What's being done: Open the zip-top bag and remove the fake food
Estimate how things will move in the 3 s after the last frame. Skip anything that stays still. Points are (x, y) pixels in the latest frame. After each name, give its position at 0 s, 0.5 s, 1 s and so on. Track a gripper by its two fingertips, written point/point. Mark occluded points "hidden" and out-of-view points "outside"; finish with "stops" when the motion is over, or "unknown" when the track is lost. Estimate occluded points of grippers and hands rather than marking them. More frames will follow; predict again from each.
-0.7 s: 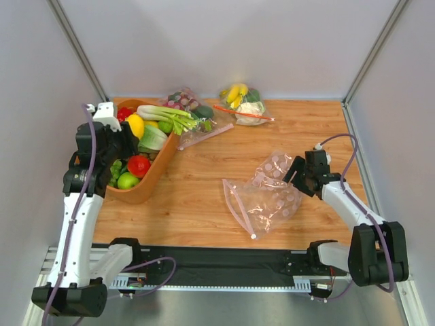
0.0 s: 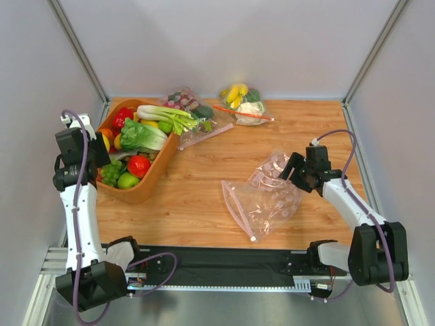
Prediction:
yellow fake lemon: (101, 143) (95, 148) (94, 150) (93, 163) (92, 172) stops
robot's left gripper: (90, 157)/(104, 154) (85, 160)/(98, 157) (83, 162)/(97, 159) (76, 164)/(100, 156) (77, 155)/(102, 148) (87, 146)/(112, 140) (91, 144)/(117, 140)
robot's right gripper: (280, 176)/(295, 184) (279, 171)/(294, 178) (282, 168)/(298, 175) (284, 169)/(300, 176) (286, 169)/(303, 176) (292, 154)/(310, 160) (294, 152)/(313, 158)

